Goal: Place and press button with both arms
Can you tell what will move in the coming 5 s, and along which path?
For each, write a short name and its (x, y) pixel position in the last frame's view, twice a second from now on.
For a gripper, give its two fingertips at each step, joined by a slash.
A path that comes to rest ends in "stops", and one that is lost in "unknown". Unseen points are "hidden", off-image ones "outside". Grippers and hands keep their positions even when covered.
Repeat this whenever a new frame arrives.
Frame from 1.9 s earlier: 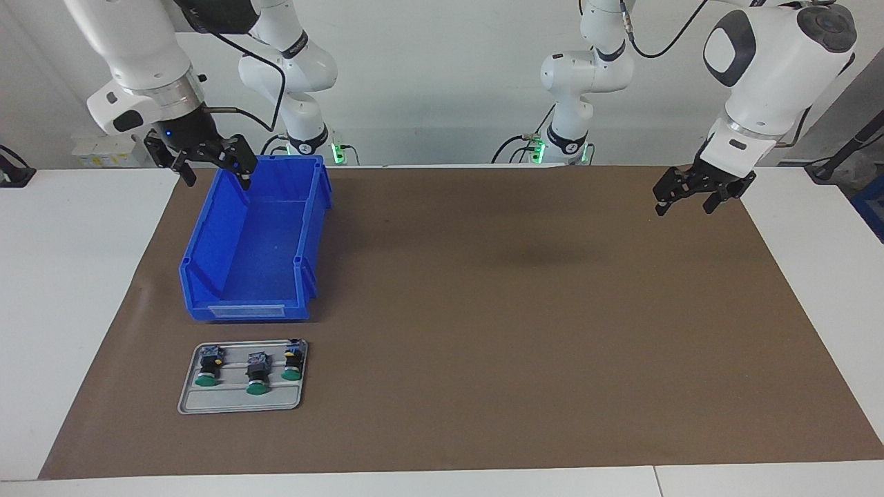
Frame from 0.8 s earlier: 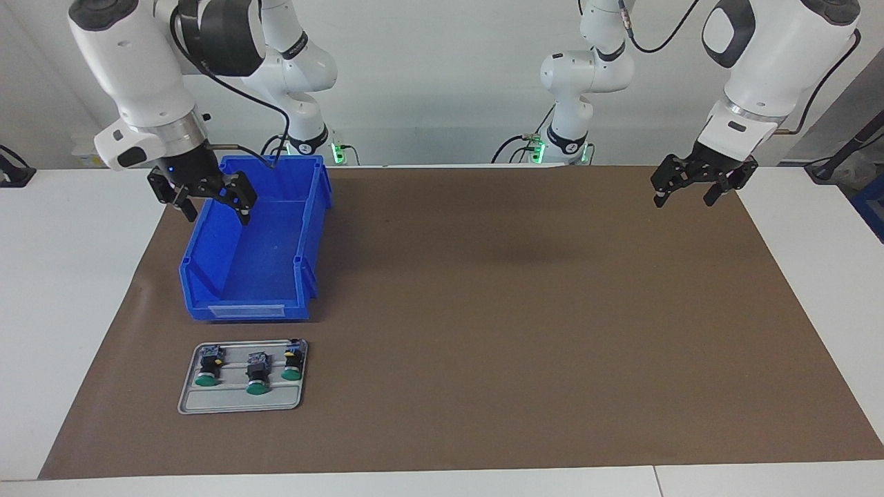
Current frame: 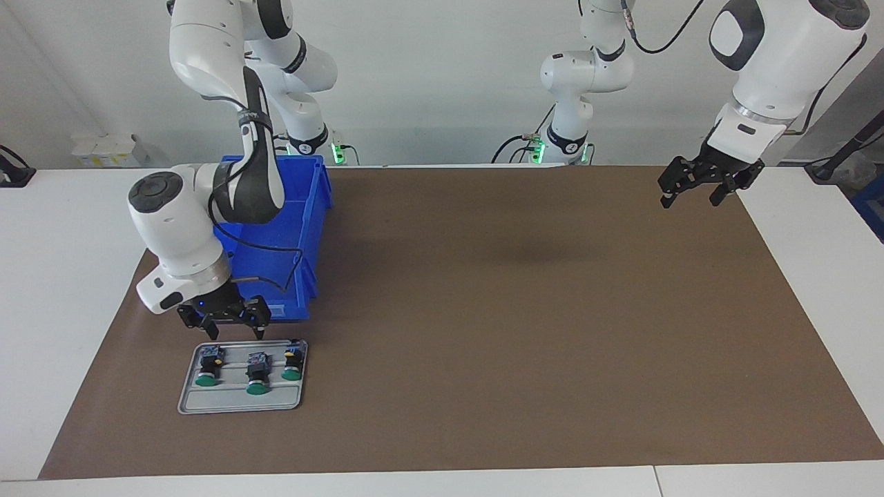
green push button: (257, 373) (257, 373) (257, 373) (253, 375) (278, 345) (324, 311) (416, 274) (470, 260) (494, 273) (500, 283) (498, 287)
robot's right gripper: (217, 336)/(259, 335) (225, 360)/(264, 356) (235, 366)/(269, 361) (249, 367)/(267, 366) (247, 327)/(265, 331) (327, 298)/(341, 308) (427, 258)/(435, 270) (481, 251)/(485, 263) (504, 267)/(506, 279) (509, 277)/(510, 289) (505, 277)/(505, 299)

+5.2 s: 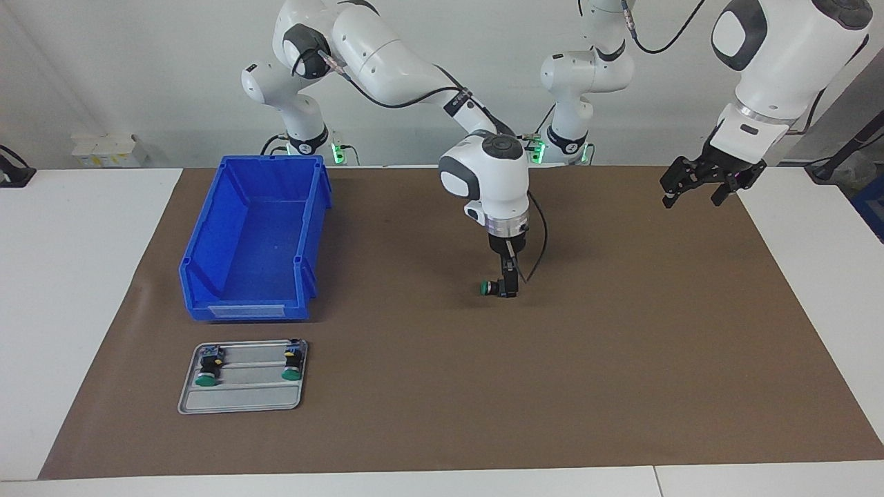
robot's left gripper: (671, 204)/(716, 201) (669, 203)/(715, 201) (627, 200)/(676, 203) (597, 196)/(638, 224) (560, 202)/(581, 236) (527, 229)/(540, 263) (512, 255)/(523, 285) (485, 273)/(495, 301) stops
robot's right gripper: (508, 268)/(510, 296) (461, 254)/(476, 280) (366, 248)/(393, 268) (252, 235)/(294, 244) (188, 203)/(236, 211) (181, 196)/(232, 202) (182, 193)/(233, 196) (185, 192)/(236, 192) stops

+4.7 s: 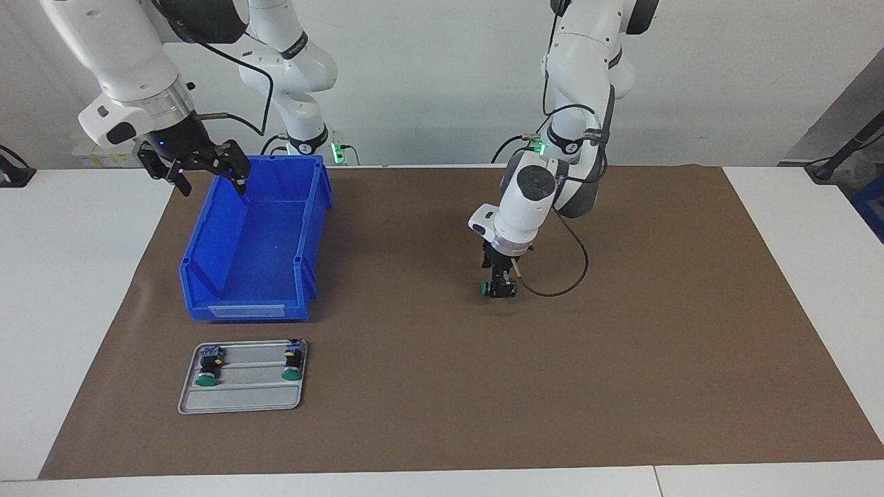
green push button: (499, 289) (501, 287) (501, 285) (501, 283) (503, 287) (519, 296) (538, 296) (543, 294) (532, 286) (522, 278) (513, 271)
robot's left gripper: (485, 269)/(493, 295) (487, 273)/(493, 296) (487, 276)/(492, 296) (488, 280)/(491, 292) (491, 284)/(495, 296) (507, 295)/(513, 308) (525, 289)/(532, 304) (533, 289)/(540, 305) (523, 279)/(529, 294) (511, 272)/(518, 287) (504, 266)/(510, 281)

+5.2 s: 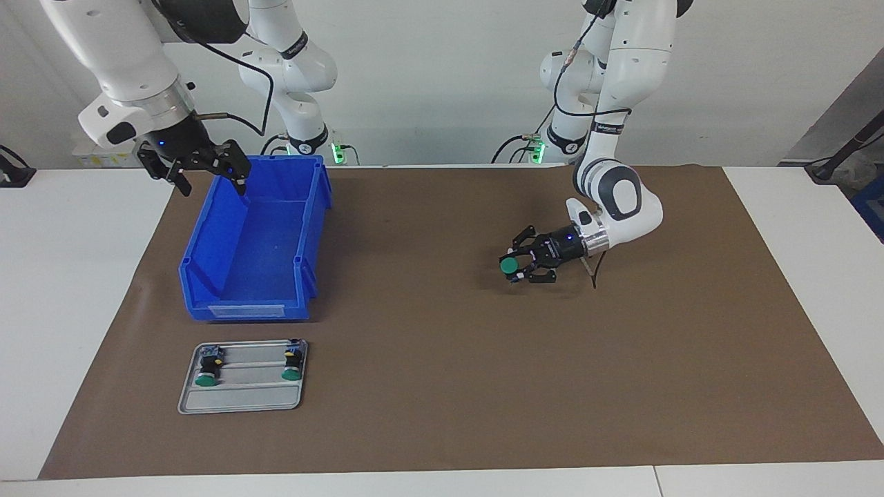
robot's left gripper: (501, 263)/(507, 277) (497, 258)/(503, 272) (491, 251)/(496, 265) (492, 254)/(497, 268) (491, 254)/(495, 268) (490, 250)/(497, 271) (494, 246)/(504, 275) (495, 246)/(507, 277) (515, 251)/(528, 283) (564, 258)/(580, 294) (624, 237)/(646, 278)

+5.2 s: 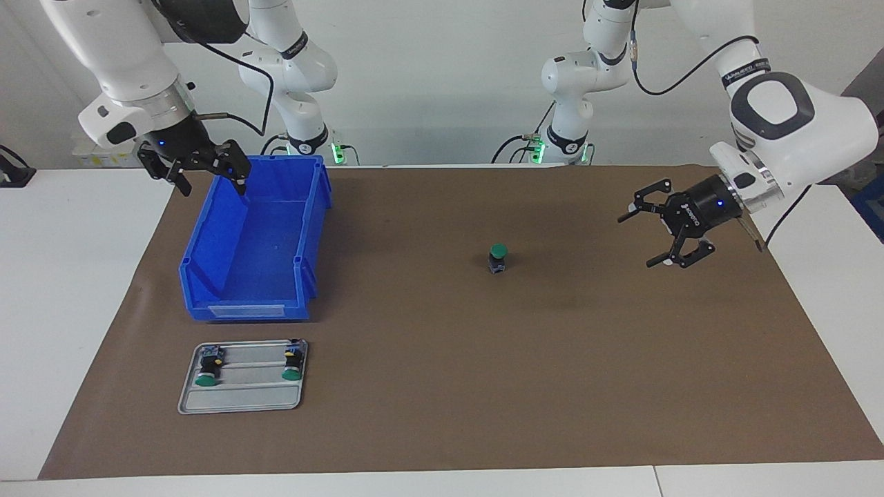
robot's left gripper: (622, 222)/(649, 262) (609, 199)/(655, 218) (663, 197)/(709, 203) (647, 206)/(671, 205) (564, 237)/(564, 237) (519, 250)/(520, 250) (504, 254)/(504, 254) (500, 252)/(500, 252) (500, 254)/(500, 254) (529, 240)/(529, 240) (646, 234)/(646, 234)
robot's right gripper: (190, 191)/(241, 191) (190, 191)/(241, 191) (190, 191)/(241, 191) (190, 191)/(241, 191) (190, 191)/(241, 191) (190, 191)/(241, 191) (190, 191)/(241, 191) (190, 191)/(241, 191) (190, 191)/(241, 191) (192, 187)/(242, 186) (244, 190)/(294, 190)

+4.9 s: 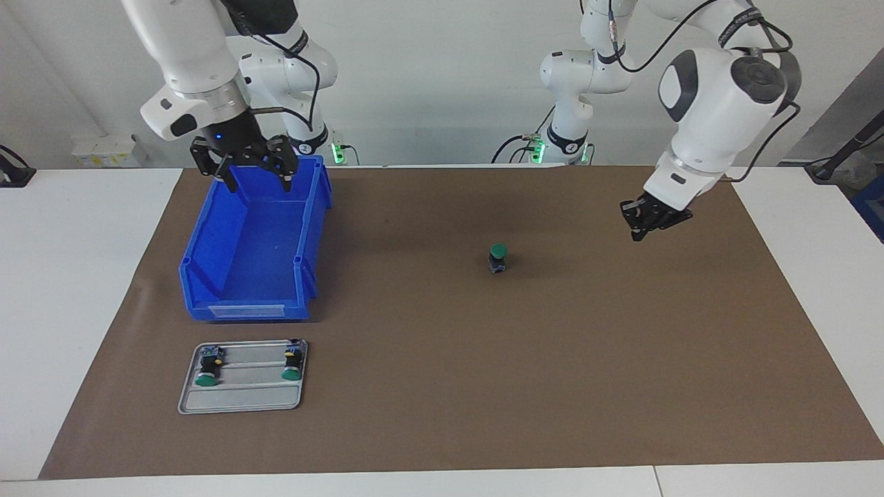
green push button: (497, 258) (497, 258) (497, 258) (497, 258) (497, 258) (500, 259) (500, 261) (483, 272) (394, 277) (319, 266) (265, 260)
robot's left gripper: (636, 237)/(636, 237) (663, 211)/(668, 211) (645, 210)/(685, 211) (640, 215)/(685, 216) (640, 214)/(685, 215) (646, 221)/(692, 221) (655, 221)/(702, 221) (654, 207)/(701, 208) (657, 195)/(706, 195) stops
robot's right gripper: (234, 188)/(284, 188) (332, 200)/(379, 199) (421, 229)/(462, 227) (465, 247)/(501, 244) (481, 267)/(514, 264) (488, 265)/(518, 261) (495, 267)/(508, 265) (472, 279)/(486, 278) (389, 282)/(404, 284) (305, 266)/(320, 270) (248, 263)/(263, 266)

